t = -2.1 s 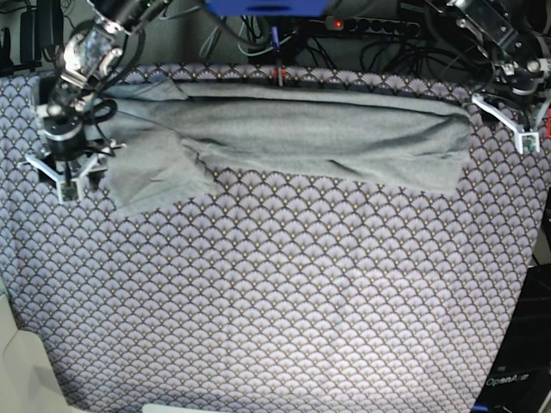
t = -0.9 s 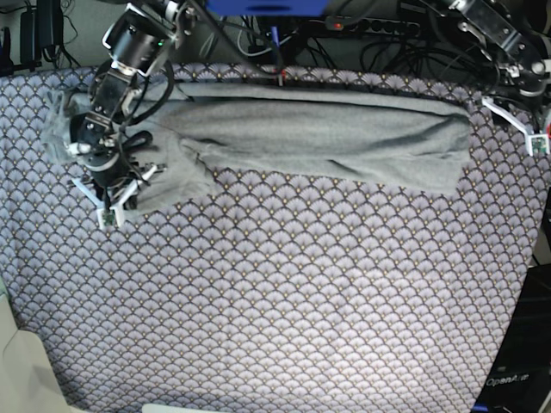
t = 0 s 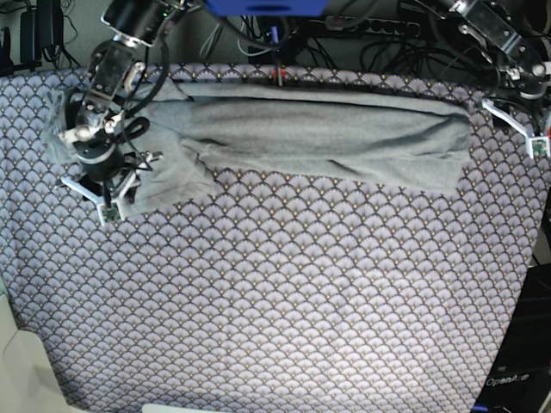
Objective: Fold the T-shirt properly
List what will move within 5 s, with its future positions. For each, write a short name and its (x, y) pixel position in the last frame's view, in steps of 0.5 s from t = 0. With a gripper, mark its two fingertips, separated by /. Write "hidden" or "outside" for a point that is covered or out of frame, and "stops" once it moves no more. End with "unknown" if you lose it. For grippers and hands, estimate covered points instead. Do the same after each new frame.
robot's left gripper: (532, 128)/(507, 131) (532, 125)/(507, 127) (532, 125)/(507, 127) (532, 126)/(508, 128) (533, 127)/(508, 130) (534, 128)/(509, 130) (534, 128)/(509, 130) (540, 129)/(516, 131) (549, 131)/(525, 132) stops
robot's right gripper: (133, 202)/(117, 206) (136, 205)/(116, 208) (130, 202)/(110, 205) (143, 200)/(142, 200) (129, 193)/(127, 193) (135, 144)/(134, 145) (103, 123)/(102, 124) (96, 97)/(95, 97) (73, 116)/(72, 116) (69, 122)/(68, 122) (79, 117)/(66, 118)

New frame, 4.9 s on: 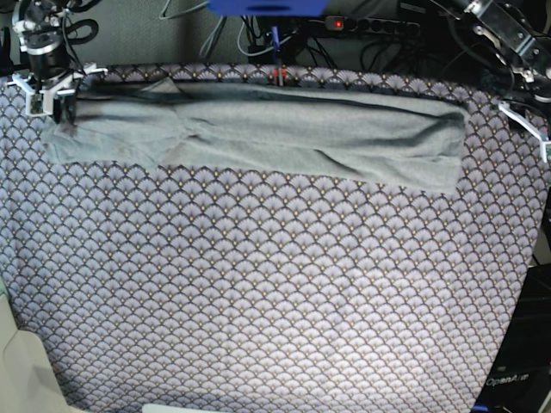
robot's left gripper: (548, 133)/(524, 135) (549, 133)/(524, 135) outside/(522, 137) (532, 151)/(496, 153) (505, 153)/(468, 155) (525, 143)/(488, 145) (505, 163)/(466, 163) (501, 153)/(464, 153) (480, 149)/(444, 150) (476, 160)/(440, 161) (463, 153)/(429, 154)
robot's right gripper: (74, 121)/(65, 121) (80, 113)/(62, 116) (68, 132)/(49, 134) (50, 141)/(24, 140) (56, 140)/(21, 139) stops

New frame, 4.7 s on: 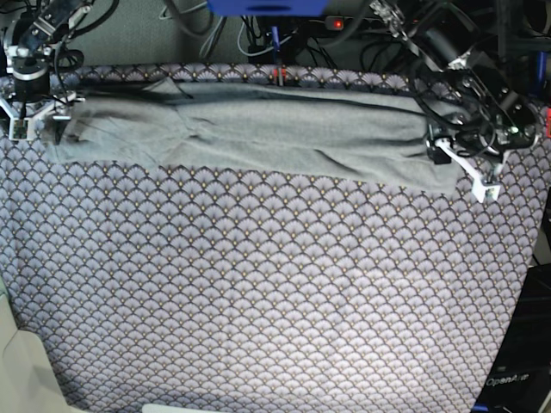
grey T-shirt: (255, 132) (252, 132) (249, 132) (245, 132) (238, 131) (227, 130) (214, 128) (204, 127) (194, 127) stops
robot's left gripper: (464, 151)/(430, 153) (456, 152)/(423, 154) (429, 154)/(425, 154) (398, 171)/(393, 170) (389, 170)/(384, 168) (324, 168)/(320, 165) (297, 158)/(293, 154) (258, 150)/(253, 146) (212, 153)/(207, 151) (213, 142)/(207, 140) (198, 139)/(190, 136)
robot's right gripper: (58, 142)/(23, 141) (58, 142)/(23, 141) (58, 142)/(23, 141) (58, 142)/(23, 141) (74, 133)/(40, 130) stops

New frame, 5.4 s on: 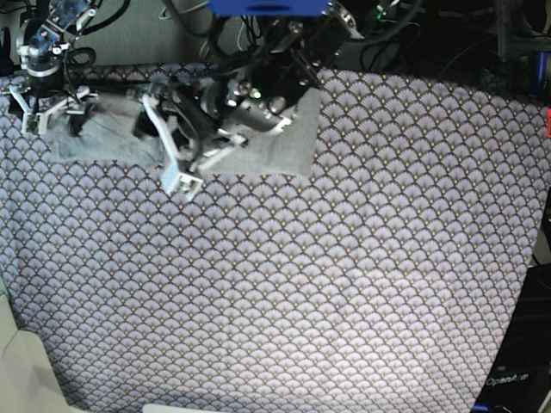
robot's left gripper: (167, 143)/(137, 130) (270, 151)/(269, 151) (292, 139)/(292, 139) (292, 140)/(292, 140) (295, 141)/(294, 141) (295, 142)/(295, 142) (293, 149)/(293, 149) (323, 159)/(323, 159) stops
robot's right gripper: (74, 133)/(41, 131) (64, 140)/(30, 138) (43, 147)/(9, 144) (62, 132)/(25, 135) (58, 136)/(27, 134) (65, 139)/(35, 136) (73, 131)/(45, 127) (92, 137)/(64, 136) (90, 141)/(65, 133) (89, 141)/(65, 134) (78, 126)/(65, 123)

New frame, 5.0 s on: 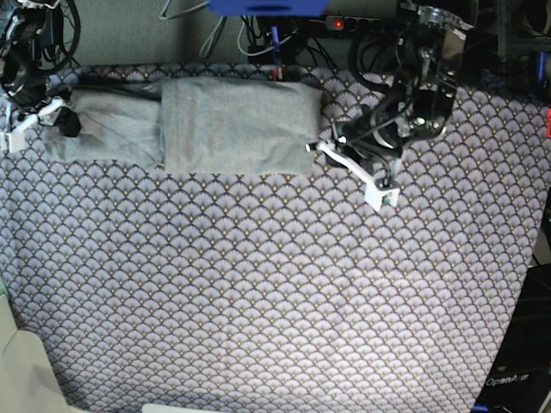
grey T-shirt: (189, 126) (196, 125) (214, 125) (227, 126) (240, 126) (250, 126) (256, 127) (251, 126) (246, 126) stops
robot's left gripper: (327, 161)/(327, 161) (338, 159)/(337, 159) (380, 146)/(380, 146) (393, 134)/(393, 134) (431, 137)/(431, 137) (454, 131)/(454, 131) (452, 131)/(452, 131) (452, 131)/(452, 131) (451, 122)/(451, 122) (452, 132)/(451, 132) (453, 130)/(453, 130)
robot's right gripper: (78, 126)/(65, 123) (88, 114)/(85, 114) (125, 120)/(122, 121) (166, 125)/(163, 127) (225, 123)/(223, 126) (269, 122)/(266, 126) (302, 133)/(300, 137) (305, 122)/(296, 143) (329, 128)/(312, 163) (304, 102)/(287, 134) (294, 105)/(274, 133)

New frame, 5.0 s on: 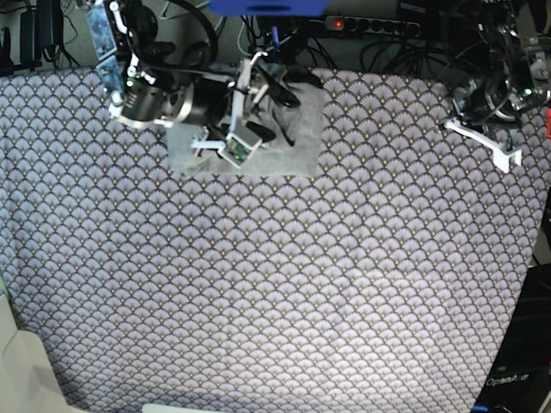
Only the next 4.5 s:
robot's left gripper: (453, 130)/(453, 130) (454, 133)/(453, 133) (454, 133)/(453, 133) (454, 133)/(453, 133) (454, 133)/(453, 133) (454, 133)/(453, 133) (454, 134)/(454, 134) (454, 134)/(454, 134) (455, 146)/(455, 146) (446, 145)/(446, 145)
robot's right gripper: (294, 105)/(274, 133) (279, 108)/(258, 137) (269, 110)/(247, 138) (286, 104)/(264, 132) (283, 100)/(262, 127) (279, 110)/(271, 121) (289, 109)/(287, 112) (285, 126)/(283, 129) (266, 135)/(262, 144) (267, 121)/(260, 139)

